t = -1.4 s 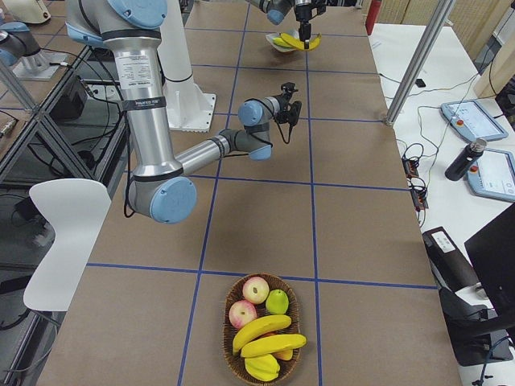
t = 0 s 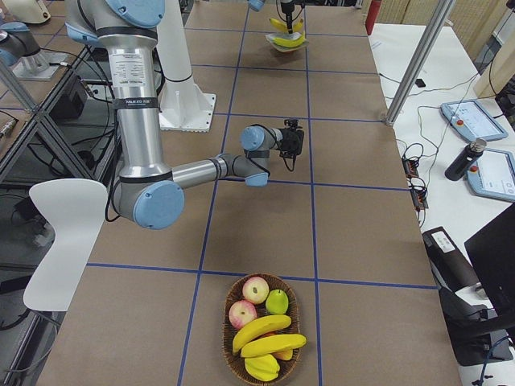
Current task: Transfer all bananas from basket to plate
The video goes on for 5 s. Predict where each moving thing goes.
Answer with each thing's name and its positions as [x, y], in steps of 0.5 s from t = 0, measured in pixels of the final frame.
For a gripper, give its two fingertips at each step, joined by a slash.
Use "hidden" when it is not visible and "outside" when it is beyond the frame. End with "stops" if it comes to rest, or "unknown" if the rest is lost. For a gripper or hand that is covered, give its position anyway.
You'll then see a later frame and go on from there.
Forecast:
yellow banana: [287, 27] [290, 30] [291, 33] [291, 36] [290, 40] stops
robot's right gripper: [301, 128]/[297, 149] [301, 127]/[298, 149] [301, 127]/[298, 148] [301, 126]/[298, 147] [302, 126]/[299, 148] [307, 130]/[303, 152] [313, 145]/[308, 169] [317, 192]/[312, 218] [310, 248]/[309, 278] [286, 293]/[290, 325] [267, 320]/[273, 353]

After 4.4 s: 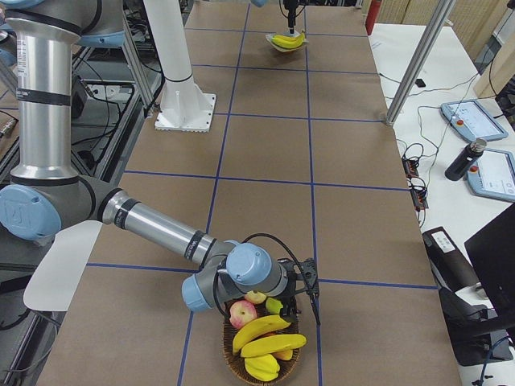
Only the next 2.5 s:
robot's right gripper: [294, 281]/[297, 314] [270, 317]/[275, 349] [268, 325]/[272, 356] [268, 330]/[271, 358] [267, 334]/[270, 357] [274, 331]/[275, 345]

